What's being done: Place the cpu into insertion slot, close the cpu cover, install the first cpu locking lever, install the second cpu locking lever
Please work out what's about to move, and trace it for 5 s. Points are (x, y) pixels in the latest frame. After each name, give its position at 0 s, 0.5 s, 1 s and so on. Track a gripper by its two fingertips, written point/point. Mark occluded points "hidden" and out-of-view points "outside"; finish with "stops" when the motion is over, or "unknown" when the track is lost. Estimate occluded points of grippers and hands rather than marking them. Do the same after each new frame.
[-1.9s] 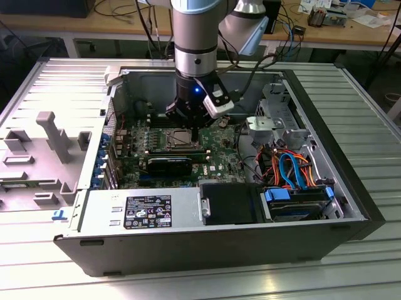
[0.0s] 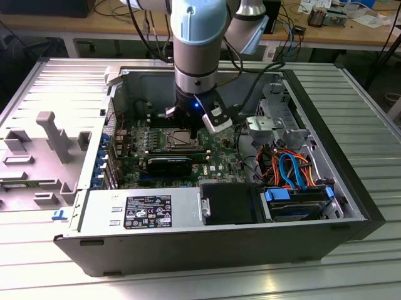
gripper: (194, 139)/(194, 139) (193, 132)/(193, 132) (193, 137)/(193, 137) (193, 140)/(192, 140) (192, 143)/(192, 143) (190, 144)/(190, 144) (189, 145)/(189, 145) (188, 145)/(188, 145) (186, 146)/(186, 146) (181, 147)/(181, 147) (175, 148)/(175, 148)

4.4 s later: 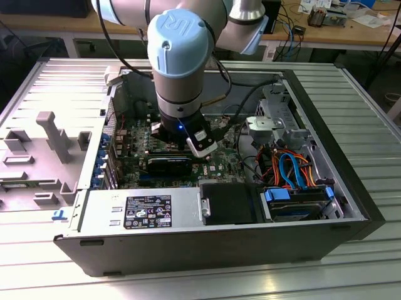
gripper: (182, 147)/(182, 147) (176, 148)/(176, 148) (171, 149)/(171, 149) (166, 148)/(165, 148) (165, 149)/(165, 149) (165, 148)/(164, 148) (164, 148)/(164, 148) (164, 148)/(164, 148) (164, 149)/(164, 149) (165, 147)/(165, 147) (172, 146)/(172, 146)

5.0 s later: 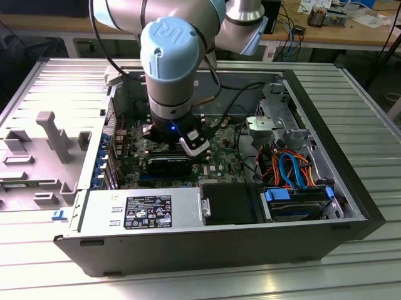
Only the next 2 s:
gripper: (172, 146)/(172, 146) (178, 143)/(177, 143) (180, 141)/(180, 141) stops

